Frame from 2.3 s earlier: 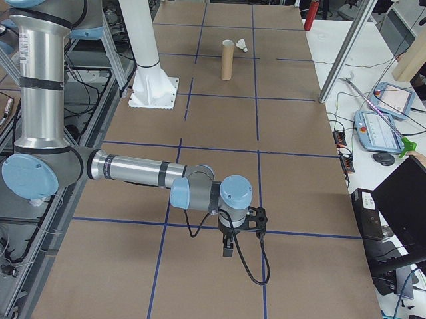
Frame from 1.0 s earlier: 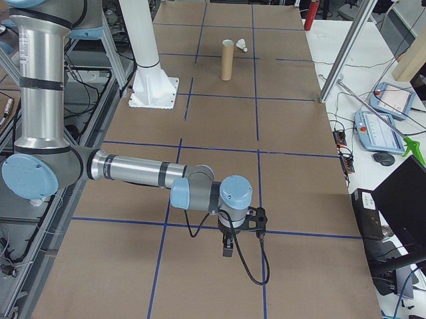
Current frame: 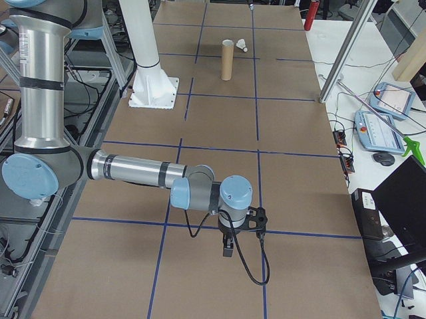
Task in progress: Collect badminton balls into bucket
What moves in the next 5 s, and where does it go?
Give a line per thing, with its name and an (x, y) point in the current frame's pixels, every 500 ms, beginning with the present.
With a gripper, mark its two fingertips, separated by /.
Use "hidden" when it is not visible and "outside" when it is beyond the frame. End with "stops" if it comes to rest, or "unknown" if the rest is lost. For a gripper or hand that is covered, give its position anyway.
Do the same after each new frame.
left gripper: (228, 257)/(228, 252) (228, 257)/(228, 252) (228, 260)/(228, 256) (227, 266)/(227, 262) (227, 272)/(227, 268) (227, 275)/(227, 270) stops
right gripper: (251, 9)/(253, 9) (245, 23)/(249, 22) (242, 32)/(247, 30) (241, 36)/(246, 34) (240, 41)/(245, 39) (240, 42)/(245, 40) (240, 42)/(245, 40) (240, 42)/(245, 40) (240, 41)/(244, 40) (237, 40)/(240, 39) (233, 40)/(236, 38)

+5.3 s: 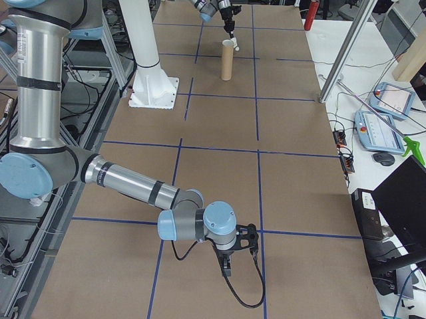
white shuttlecock: (234, 44) (232, 42) (230, 38) (226, 30) (225, 24) (226, 24) (227, 28) (227, 33) (227, 37) (228, 42) (228, 43)
left gripper: (226, 276)/(226, 271) (226, 276)/(226, 271) (226, 276)/(226, 271) (226, 276)/(226, 271) (229, 275)/(229, 270) (234, 273)/(234, 268) (240, 270)/(240, 266) stops
right gripper: (231, 39)/(234, 38) (230, 36)/(233, 36) (229, 32)/(231, 31) (225, 24)/(228, 23) (224, 18)/(227, 17) (225, 18)/(228, 17) (227, 22)/(229, 21) (227, 27)/(229, 26) (228, 30)/(228, 29) (229, 33)/(227, 31) (231, 34)/(226, 30)

